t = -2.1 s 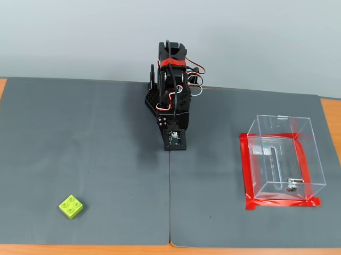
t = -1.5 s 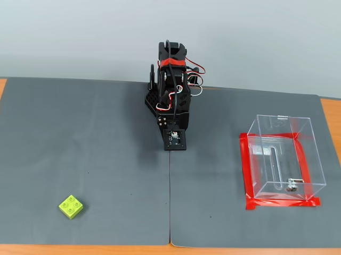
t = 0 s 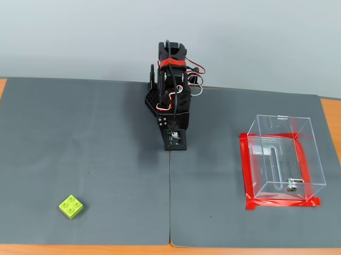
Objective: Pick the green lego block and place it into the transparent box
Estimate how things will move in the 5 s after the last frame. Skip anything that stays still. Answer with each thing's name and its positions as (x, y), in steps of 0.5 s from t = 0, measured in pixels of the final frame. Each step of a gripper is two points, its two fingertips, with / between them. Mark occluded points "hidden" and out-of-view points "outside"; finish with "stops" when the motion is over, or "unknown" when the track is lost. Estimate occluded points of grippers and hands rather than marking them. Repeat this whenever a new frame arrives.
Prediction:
gripper: (171, 151)/(171, 151) (172, 150)/(172, 150) (169, 150)/(169, 150) (134, 159)/(134, 159) (99, 169)/(99, 169) (82, 191)/(81, 191) (82, 200)/(62, 190) (74, 207)/(54, 195) (79, 214)/(59, 203) (84, 215)/(64, 204) (82, 217)/(62, 207)

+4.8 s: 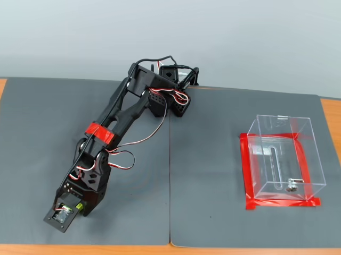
green lego block: (74, 208) (74, 209) (75, 211) (75, 211) (70, 193) (127, 181) (185, 168) (226, 157) (262, 148) (298, 138) (302, 146)
gripper: (82, 217)/(62, 207) (82, 217)/(63, 208) (82, 218)/(72, 213) (82, 218)/(72, 213) (76, 201)/(66, 195) (93, 167)/(80, 161) (182, 173)/(168, 172) (273, 150)/(264, 155) (305, 134)/(301, 141) (308, 132)/(306, 139) (306, 131)/(304, 144)

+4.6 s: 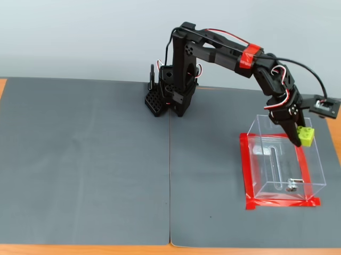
green lego block: (305, 136) (301, 149) (297, 162) (295, 170) stops
gripper: (307, 134)/(305, 141) (303, 131)/(300, 145) (292, 132)/(289, 144) (285, 126)/(285, 126) (225, 129)/(225, 129) (187, 133)/(187, 133) (183, 142)/(183, 142) (179, 151)/(179, 151) stops

